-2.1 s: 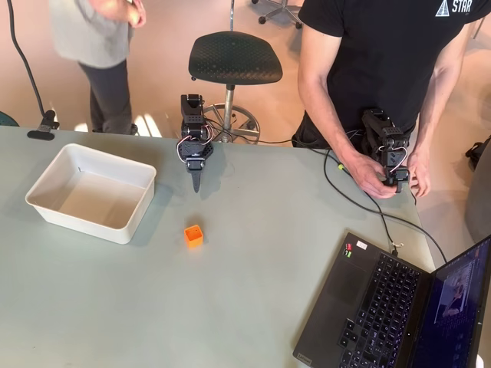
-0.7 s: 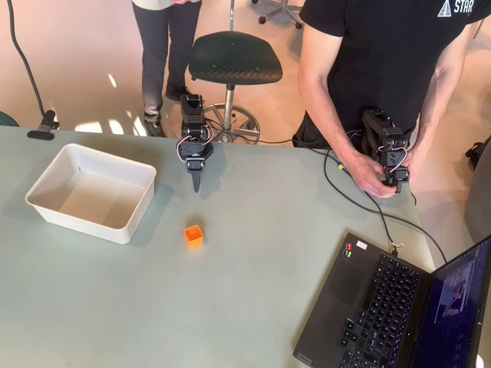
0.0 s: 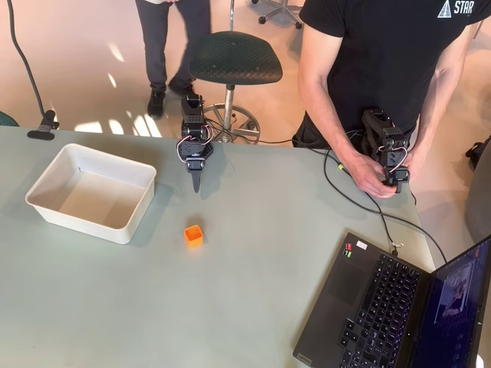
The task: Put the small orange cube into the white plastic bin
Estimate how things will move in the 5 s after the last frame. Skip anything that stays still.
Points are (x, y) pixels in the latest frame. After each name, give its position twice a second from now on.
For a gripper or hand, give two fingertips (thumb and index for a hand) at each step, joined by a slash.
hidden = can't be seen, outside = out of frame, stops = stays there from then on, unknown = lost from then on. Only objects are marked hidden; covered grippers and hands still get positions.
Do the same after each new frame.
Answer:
black robot gripper: (196, 192)/(196, 190) (197, 186)/(197, 184) (197, 184)/(197, 182) (198, 195)/(197, 192) (199, 212)/(198, 210) (198, 225)/(198, 223) (197, 233)/(197, 229) (198, 238)/(197, 232) (200, 239)/(198, 232) (196, 241)/(195, 231) (196, 239)/(194, 229)
hand on the left: (387, 173)/(397, 190) (395, 168)/(405, 183) (401, 166)/(413, 181) (405, 175)/(419, 192) (407, 195)/(419, 213) (407, 207)/(419, 226) (409, 212)/(420, 232) (410, 215)/(421, 235) (410, 218)/(421, 238) (408, 218)/(417, 238) (409, 214)/(419, 234)
hand on the right: (404, 166)/(405, 181) (408, 156)/(411, 171) (412, 138)/(417, 156) (406, 106)/(415, 136) (401, 98)/(416, 134) (403, 106)/(422, 142) (406, 112)/(425, 147) (407, 117)/(425, 152) (408, 120)/(426, 154) (410, 123)/(425, 157) (412, 126)/(427, 159)

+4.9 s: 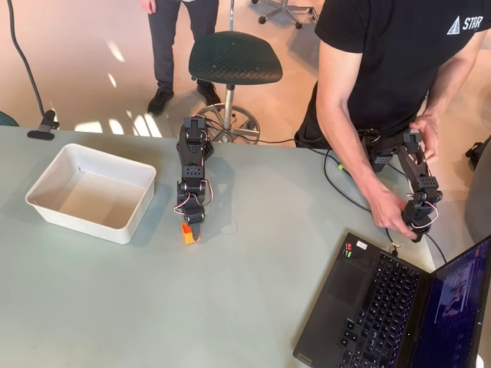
small orange cube: (190, 233) (176, 221) (139, 201) (112, 186) (104, 196) (98, 219) (97, 223) stops
white plastic bin: (91, 193) (91, 193) (85, 192) (75, 189) stops
black robot gripper: (196, 240)/(194, 231) (180, 229)/(180, 220) (139, 208)/(143, 200) (110, 193)/(116, 186) (103, 198)/(109, 189) (105, 205)/(110, 194) (103, 185)/(106, 179) (131, 163)/(133, 160) (152, 149)/(153, 147) (173, 153)/(174, 151) (177, 158)/(178, 156)
hand on the left: (407, 218)/(417, 238) (401, 201)/(409, 220) (377, 181)/(379, 199) (359, 170)/(360, 189) (345, 184)/(348, 201) (344, 188)/(351, 207) (362, 162)/(364, 179) (393, 147)/(390, 159) (399, 144)/(396, 156) (394, 152)/(391, 163) (392, 157)/(391, 170)
hand on the right: (410, 125)/(426, 158) (412, 128)/(424, 162) (409, 130)/(415, 164) (409, 130)/(412, 165) (409, 131)/(413, 167) (409, 134)/(413, 169) (409, 138)/(412, 171) (408, 155)/(409, 180) (402, 170)/(407, 186) (405, 173)/(411, 190) (419, 180)/(423, 194)

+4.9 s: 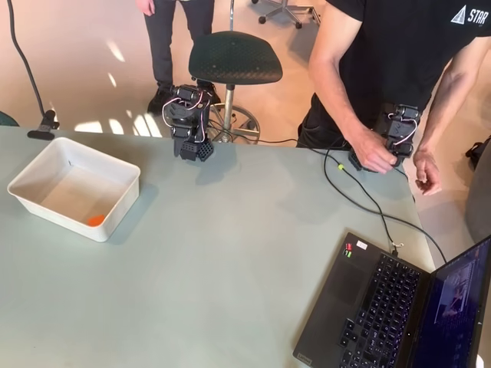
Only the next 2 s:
black robot gripper: (176, 156)/(177, 154) (180, 167)/(181, 164) (183, 177)/(184, 175) (183, 180)/(184, 177) (183, 182)/(183, 180)
hand on the left: (394, 156)/(391, 169) (388, 161)/(391, 175) (382, 166)/(391, 181) (381, 166)/(389, 181) (379, 166)/(387, 182)
hand on the right: (420, 179)/(424, 194) (416, 181)/(419, 194) (412, 182)/(414, 194) stops

